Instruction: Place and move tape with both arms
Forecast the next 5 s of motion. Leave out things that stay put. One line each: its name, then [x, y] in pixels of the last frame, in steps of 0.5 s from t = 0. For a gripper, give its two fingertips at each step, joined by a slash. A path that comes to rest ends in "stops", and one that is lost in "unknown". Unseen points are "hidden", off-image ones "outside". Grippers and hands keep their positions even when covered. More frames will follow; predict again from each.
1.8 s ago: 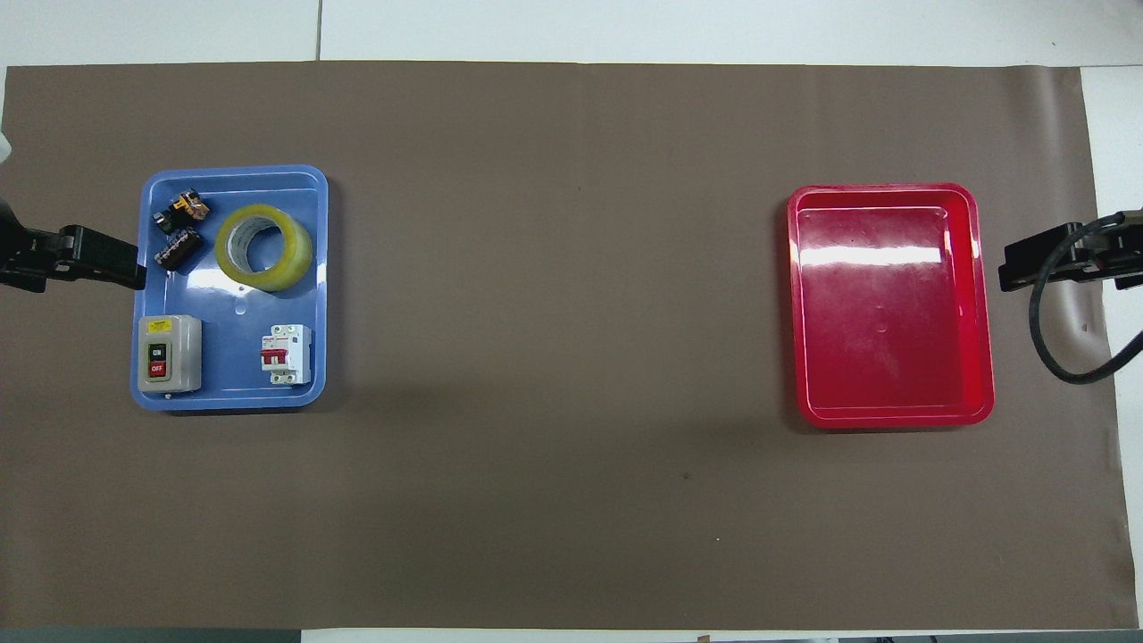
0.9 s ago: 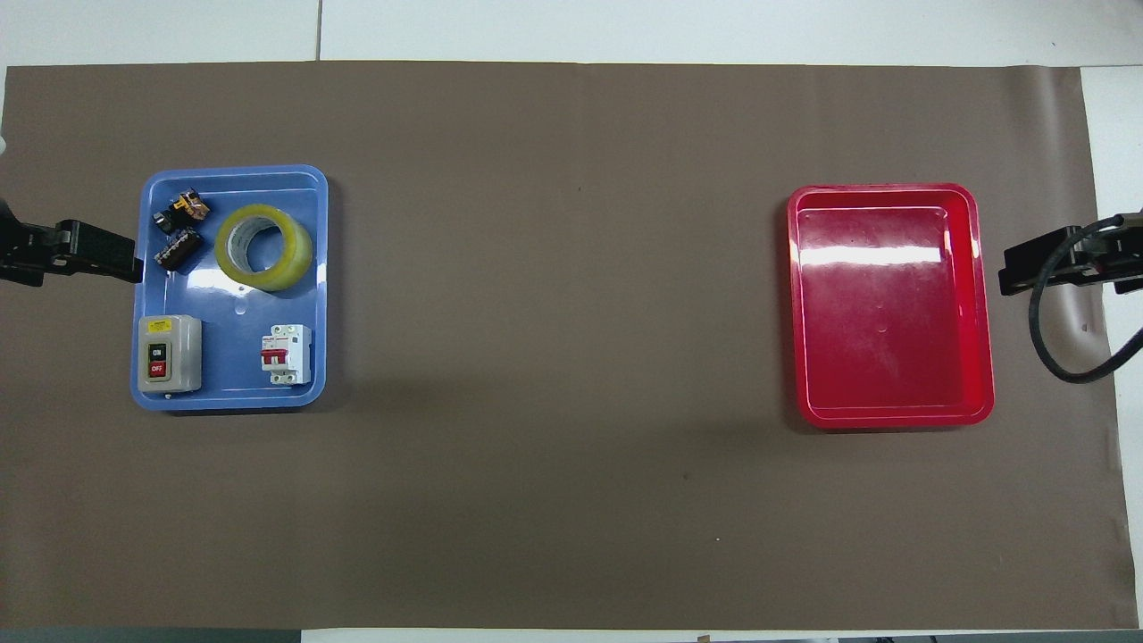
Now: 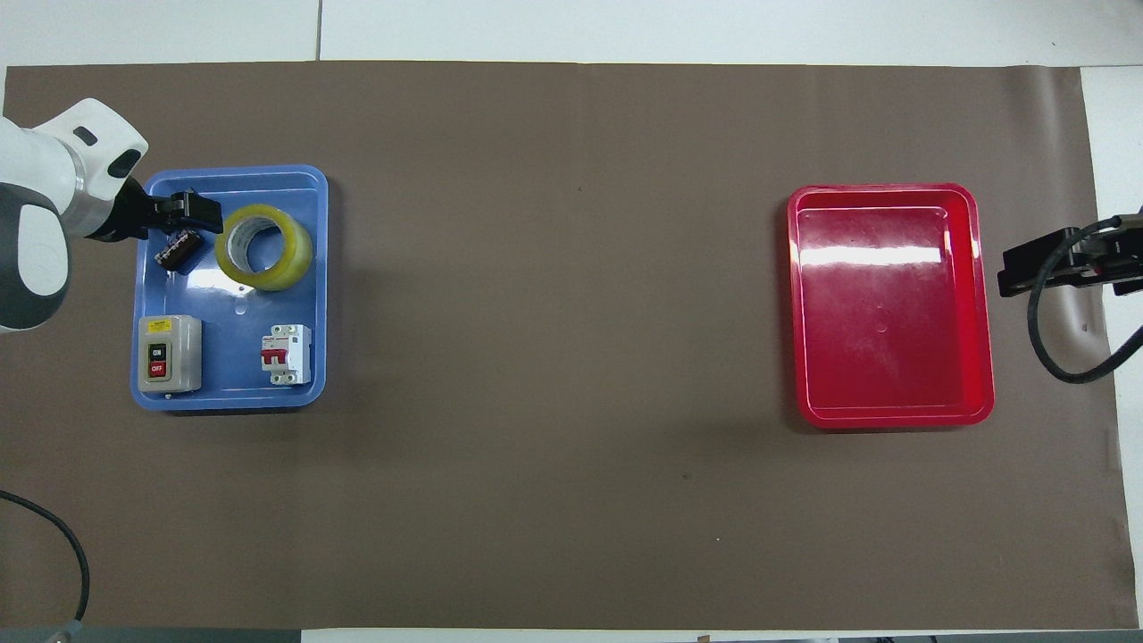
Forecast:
yellow tape roll: [264, 248] [264, 248] [264, 248] [256, 249] [314, 257] [429, 275] [539, 306] [554, 314] stops
robot's left gripper: [214, 221]/[144, 227] [242, 225]/[178, 231] [253, 244]/[196, 250] [236, 248]/[223, 249] [236, 252]/[220, 252] [410, 271]/[395, 273] [517, 309]/[503, 312] [527, 316]/[514, 318] [527, 291]/[473, 305] [402, 265]/[327, 277] [256, 255]/[175, 263]

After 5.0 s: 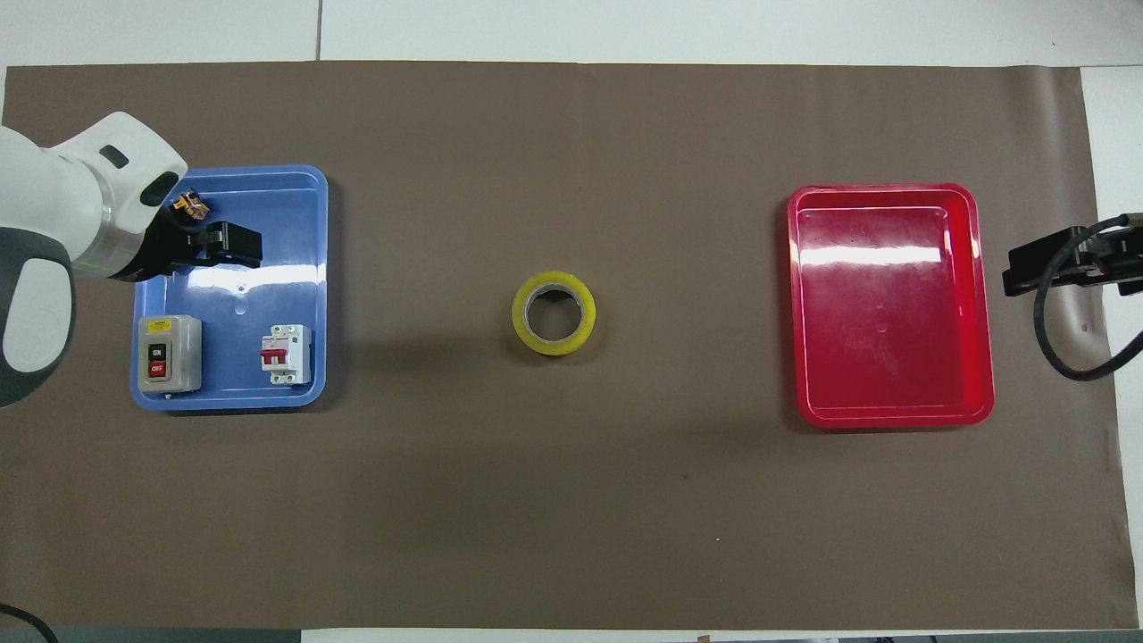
yellow tape roll: [554, 314] [554, 314] [554, 314] [554, 314] [554, 314] [554, 314] [554, 314] [563, 314] [628, 271] [794, 232] [880, 256]
robot's left gripper: [248, 254]/[167, 263] [195, 237]/[109, 247] [171, 244]/[82, 255] [158, 265]/[68, 276] [138, 270]/[46, 280] [118, 277]/[25, 284] [125, 271]/[33, 277] stops
robot's right gripper: [1121, 281]/[1013, 283] [1115, 279]/[1007, 280] [860, 250]/[775, 269] [685, 284]/[616, 297] [625, 295]/[563, 305] [626, 297]/[566, 308] [619, 304]/[572, 313] [604, 308]/[590, 311] [655, 268]/[640, 270] [834, 223]/[819, 227] [919, 240]/[906, 246]

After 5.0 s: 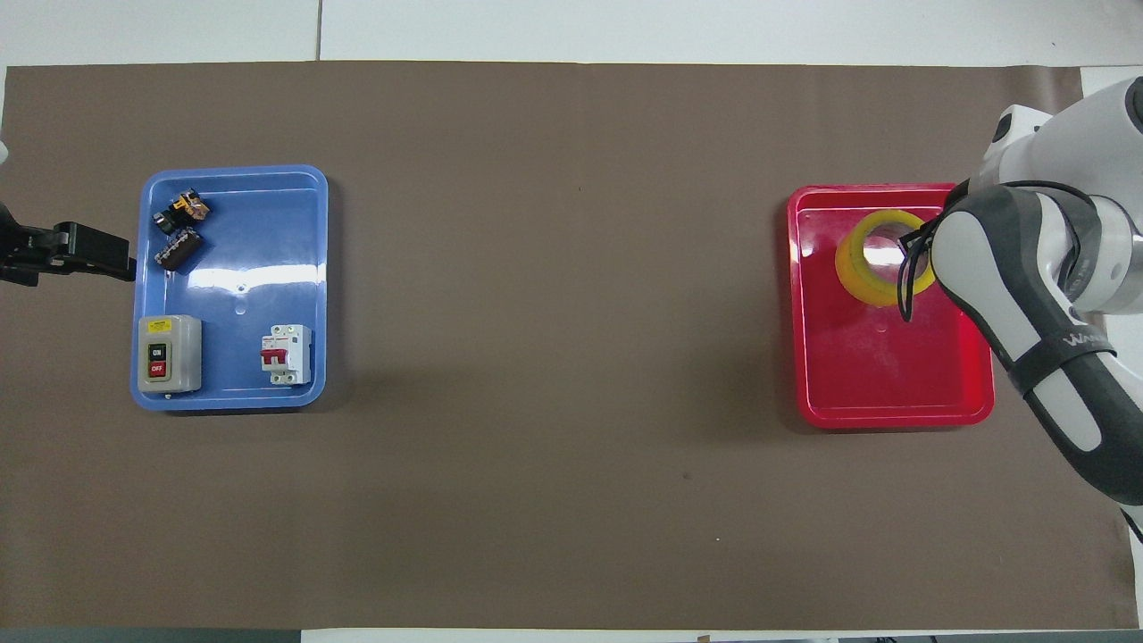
yellow tape roll: [888, 259] [877, 286] [873, 298] [877, 301] stops
robot's right gripper: [920, 243]/[906, 250] [909, 270]/[897, 276] [902, 285]/[889, 291] [906, 285]/[893, 291] [920, 282]/[898, 293] [949, 255]/[886, 274] [979, 233]/[901, 227] [1122, 254]/[1019, 243] [1128, 282]/[1021, 273] [1141, 275]/[1032, 269] [1118, 271]/[1009, 272]

